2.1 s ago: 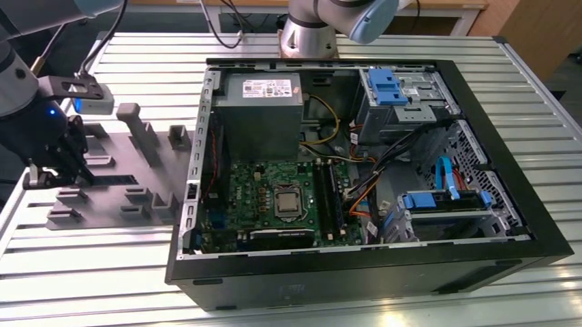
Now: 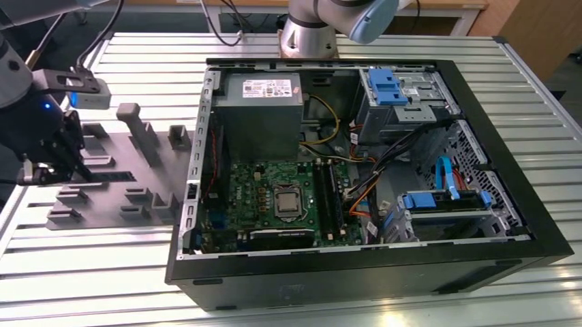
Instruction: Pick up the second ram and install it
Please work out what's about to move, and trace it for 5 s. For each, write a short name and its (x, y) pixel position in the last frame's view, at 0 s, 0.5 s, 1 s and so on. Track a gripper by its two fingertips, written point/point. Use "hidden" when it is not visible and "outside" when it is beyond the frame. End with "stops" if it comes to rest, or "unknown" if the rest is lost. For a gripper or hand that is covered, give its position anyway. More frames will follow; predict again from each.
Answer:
RAM stick: (87, 177) (86, 177) (85, 176) (85, 176) (84, 175) (84, 174) (79, 170) stops
gripper: (84, 179)/(83, 182) (83, 179)/(82, 181) (83, 179)/(82, 181) (82, 178)/(81, 180) (82, 177)/(81, 180) (81, 177)/(80, 179) (76, 171)/(75, 173) stops

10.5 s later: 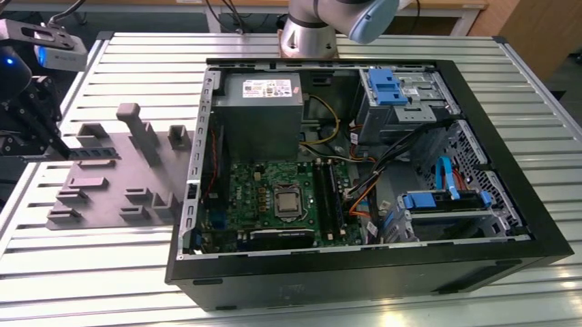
RAM stick: (67, 154) (67, 154) (67, 154) (65, 152) (64, 150) (63, 148) (62, 146) (61, 145) stops
gripper: (62, 157)/(61, 159) (62, 156)/(60, 159) (61, 156)/(60, 158) (59, 154)/(58, 156) (58, 152)/(56, 155) (56, 151)/(55, 153) (55, 149)/(54, 152) (54, 148)/(52, 151) stops

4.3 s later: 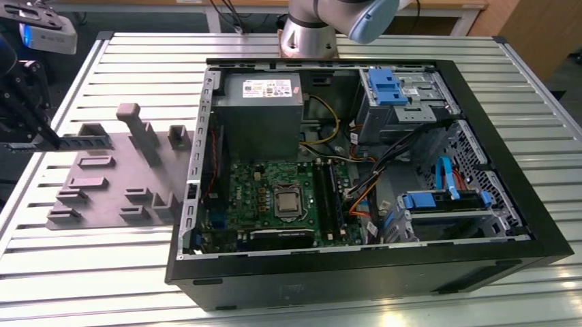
RAM stick: (59, 144) (59, 142) (58, 141) (57, 141) (56, 140) (55, 139) (54, 137) (52, 135) (50, 134) (49, 132) (47, 130)
gripper: (52, 147)/(51, 149) (51, 146)/(50, 148) (50, 145)/(49, 147) (49, 144)/(48, 146) (48, 143)/(47, 145) (47, 142)/(46, 144) (45, 140)/(44, 142) (44, 138)/(42, 140) (42, 136)/(40, 138) (40, 134)/(38, 136) (38, 132)/(37, 135)

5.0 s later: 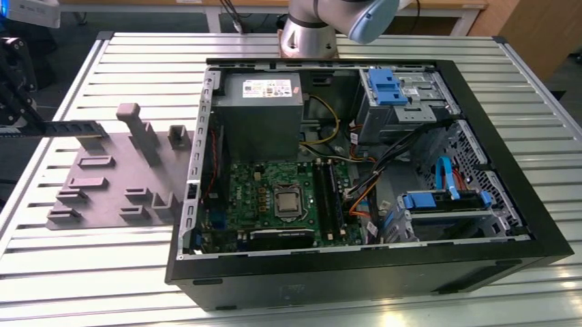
RAM stick: (47, 130) (46, 128) (44, 127) (43, 126) (40, 124) (38, 121) (36, 119) (34, 116) (30, 113) (26, 108) (22, 104)
gripper: (38, 132)/(37, 135) (37, 131)/(35, 133) (36, 130)/(34, 132) (34, 128)/(33, 131) (33, 127)/(31, 129) (31, 125)/(29, 127) (28, 122)/(27, 125) (26, 120)/(24, 122) (23, 116)/(21, 119) (19, 112)/(17, 115) (15, 108)/(13, 110)

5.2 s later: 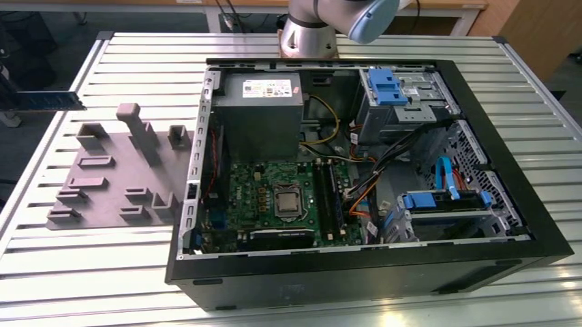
RAM stick: (20, 102) (17, 99) (16, 98) (17, 98) (18, 98) (23, 98) (28, 98) (34, 97) (38, 97) (41, 97) (44, 97)
gripper: (12, 106)/(11, 108) (9, 102)/(7, 104) (9, 102)/(7, 104) (9, 102)/(7, 104) (11, 102)/(9, 104) (16, 101)/(14, 104) (22, 101)/(20, 104) (28, 101)/(26, 104) (33, 101)/(31, 104) (36, 101)/(34, 104) (38, 101)/(37, 104)

